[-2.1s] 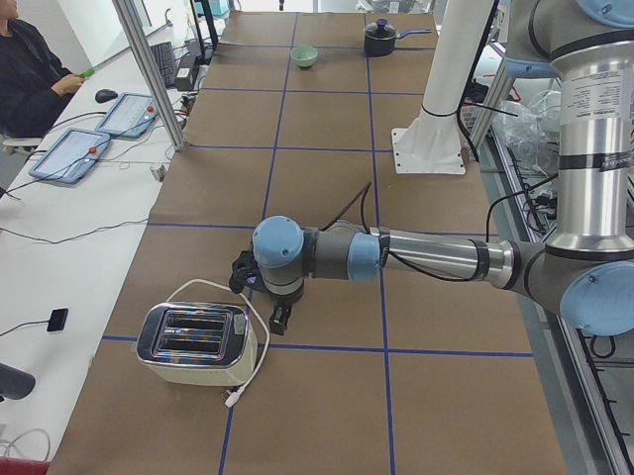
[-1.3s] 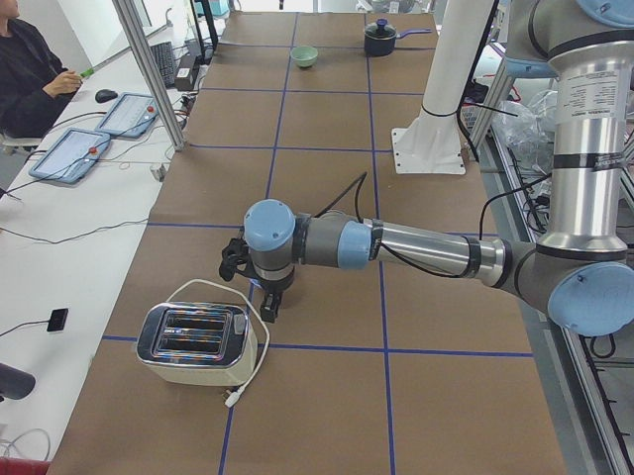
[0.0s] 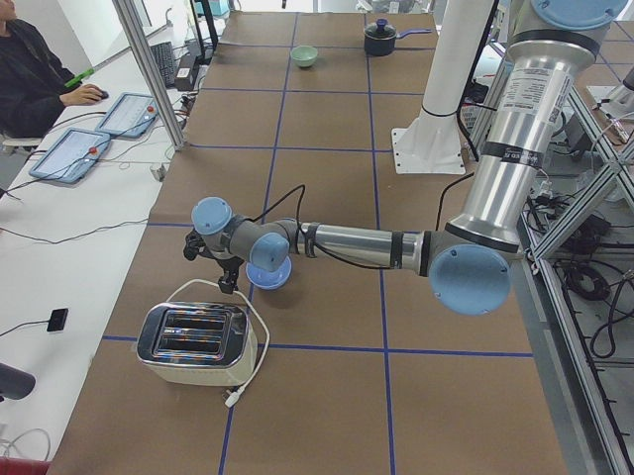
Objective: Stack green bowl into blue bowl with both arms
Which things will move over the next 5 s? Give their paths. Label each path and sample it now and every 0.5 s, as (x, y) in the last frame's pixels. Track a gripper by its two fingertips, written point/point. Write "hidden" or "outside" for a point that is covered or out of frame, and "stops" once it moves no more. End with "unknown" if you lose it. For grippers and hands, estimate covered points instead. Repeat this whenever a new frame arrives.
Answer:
blue bowl: (268, 271) (268, 271) (268, 271) (268, 271) (268, 270) (267, 257) (269, 212) (277, 171) (290, 150) (300, 134) (301, 134)
robot's left gripper: (235, 287)/(246, 260) (237, 286)/(249, 261) (244, 292)/(257, 268) (251, 296)/(262, 276) (258, 290)/(262, 281) (258, 279)/(259, 278) (254, 233)/(254, 232) (273, 181)/(273, 180) (291, 157)/(291, 156) (302, 148)/(302, 147) (303, 147)/(303, 147)
robot's right gripper: (282, 7)/outside (282, 7)/outside (282, 8)/(283, 0) (282, 8)/(283, 1) (282, 9)/(283, 1) (282, 10)/(283, 2) (282, 20)/(283, 12) (283, 37)/(284, 28) (287, 50)/(287, 41) (292, 56)/(293, 46) (298, 62)/(299, 52)

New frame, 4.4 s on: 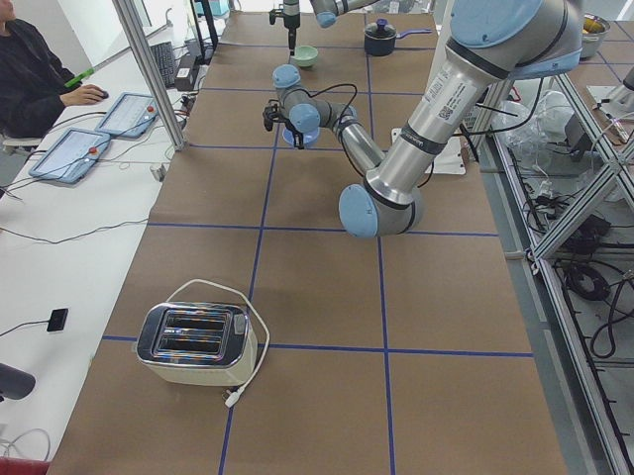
blue bowl: (300, 135) (301, 134) (302, 134) (304, 134) (306, 136) (308, 139) (310, 141) stops
green bowl: (304, 56) (304, 56) (304, 56) (303, 57) (301, 56) (298, 53) (296, 50) (293, 51) (297, 68) (301, 84) (305, 97)
robot's left gripper: (301, 149)/(301, 148) (303, 147)/(303, 146) (303, 147)/(303, 146) (305, 149)/(305, 148) (308, 151)/(308, 150) (310, 155)/(310, 154) (312, 153)/(312, 152) (309, 153)/(310, 140) (292, 164)/(296, 143) (276, 198)/(283, 174) (280, 215)/(289, 191)
robot's right gripper: (291, 54)/(292, 45) (297, 61)/(298, 52) (300, 65)/(300, 56) (300, 65)/(300, 62) (299, 64)/(299, 63) (295, 58)/(295, 58) (293, 54)/(293, 54) (288, 53)/(288, 53) (288, 68)/(289, 68) (295, 89)/(296, 89) (300, 106)/(301, 106)

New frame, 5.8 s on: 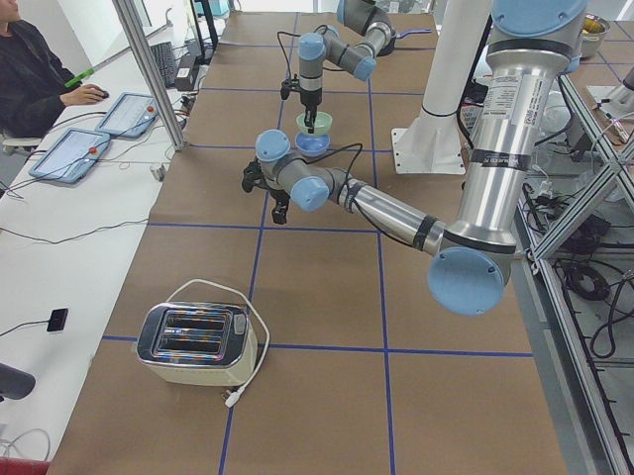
green bowl: (314, 123) (314, 125) (314, 128) (314, 130) (311, 132) (308, 135) (307, 138) stops
robot's left gripper: (283, 221)/(291, 197) (285, 225)/(293, 200) (285, 225)/(294, 201) (286, 225)/(294, 201) (286, 226)/(294, 202) (286, 227)/(294, 202) (286, 227)/(294, 203) (287, 228)/(295, 203) (286, 227)/(295, 203) (285, 227)/(294, 202) (268, 250)/(280, 223)
robot's right gripper: (310, 132)/(311, 131) (312, 138)/(313, 137) (312, 139)/(312, 138) (311, 140)/(311, 139) (309, 141)/(309, 140) (304, 143)/(304, 142) (302, 145)/(302, 145) (302, 148)/(303, 140) (297, 141)/(299, 127) (284, 104)/(287, 91) (268, 39)/(269, 30)

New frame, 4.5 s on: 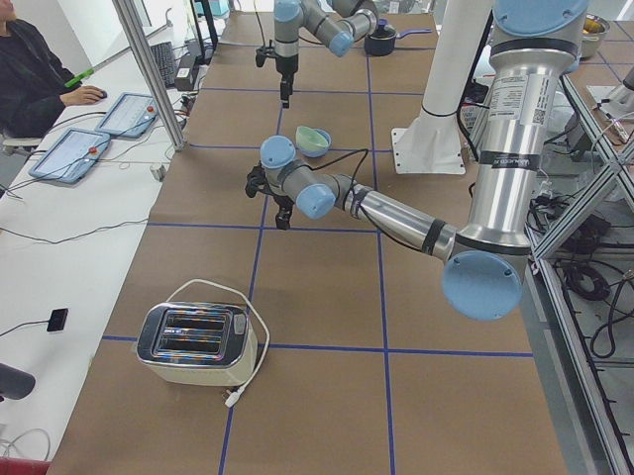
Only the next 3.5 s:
robot's left gripper: (285, 227)/(294, 202) (266, 252)/(278, 225) (254, 281)/(270, 251) (252, 292)/(269, 260) stops
robot's right gripper: (283, 99)/(286, 87) (267, 36)/(268, 26) (269, 4)/outside outside outside outside outside outside

